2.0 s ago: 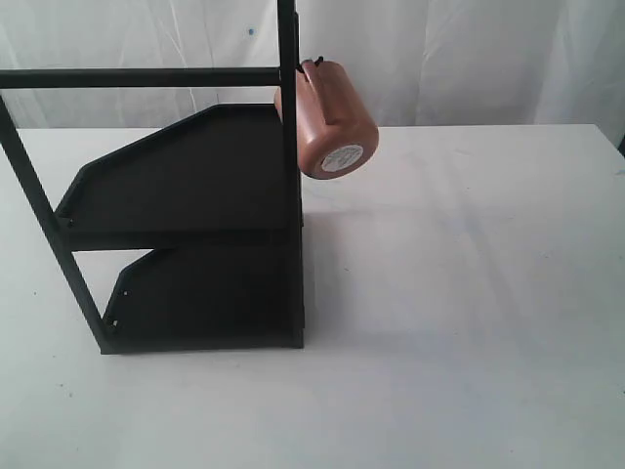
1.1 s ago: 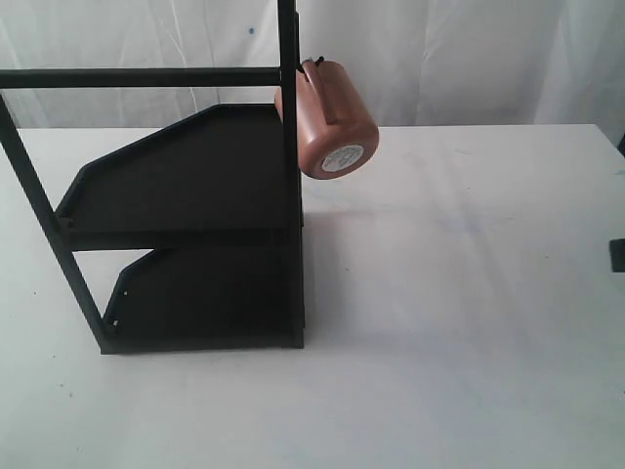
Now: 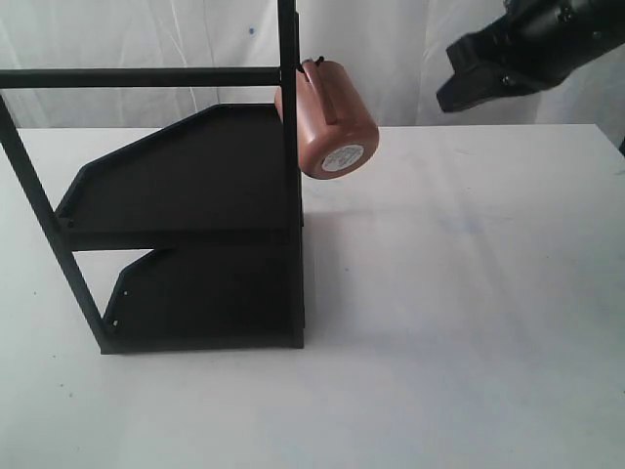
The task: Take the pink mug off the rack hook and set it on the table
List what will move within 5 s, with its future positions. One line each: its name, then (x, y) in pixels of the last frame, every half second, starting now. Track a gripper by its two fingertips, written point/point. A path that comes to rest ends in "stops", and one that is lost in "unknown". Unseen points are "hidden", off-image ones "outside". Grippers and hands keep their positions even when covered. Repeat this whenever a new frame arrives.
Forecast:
pink mug: (327, 119) (327, 119) (327, 119) (327, 119) (327, 119) (328, 120) (329, 122) (330, 123) (334, 122) (345, 110) (384, 112)
robot's right gripper: (437, 98)/(437, 98) (387, 38)/(387, 38) (338, 69)/(349, 69) (324, 79)/(337, 78) (313, 78)/(326, 82) (305, 90)/(317, 94) (290, 97)/(302, 98) (298, 105)/(303, 105) (299, 106)/(302, 105) (306, 97)/(309, 96) (326, 105)/(329, 102)

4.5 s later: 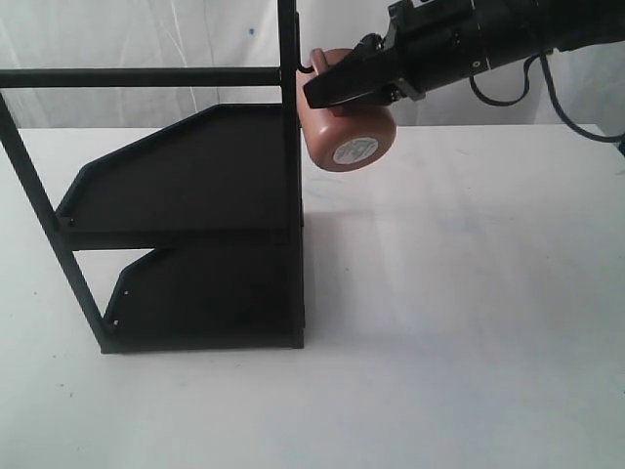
pink mug: (345, 110) (384, 112) (423, 114) (474, 130) (507, 149) (506, 168) (517, 178) (502, 199) (473, 184) (435, 190) (399, 209)
robot's right gripper: (306, 97)/(309, 96) (326, 105)/(329, 102) (372, 121)/(375, 117) (406, 131)/(411, 128) (447, 143)/(455, 140) (438, 173)/(446, 169) (452, 182)/(461, 178) (442, 183)/(451, 181) (412, 185)/(419, 182) (367, 202)/(373, 199) (354, 215)/(360, 212)

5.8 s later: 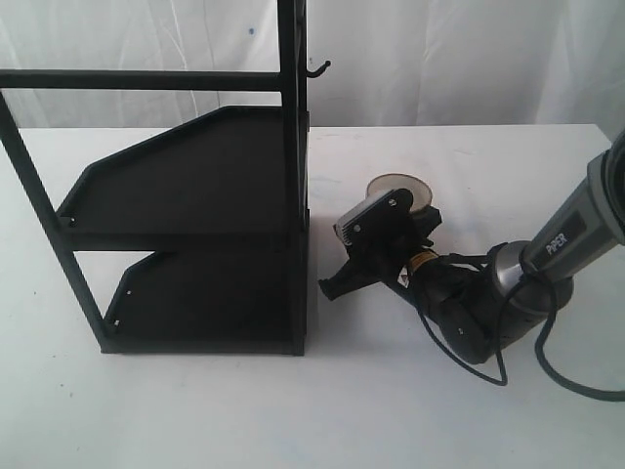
robot's right gripper: (341, 231)/(355, 222) (341, 231)/(356, 222) (337, 236)/(361, 220) (342, 230)/(368, 215) (360, 233)/(388, 219) (425, 191)/(442, 188) (562, 196)/(562, 196) outside outside outside outside

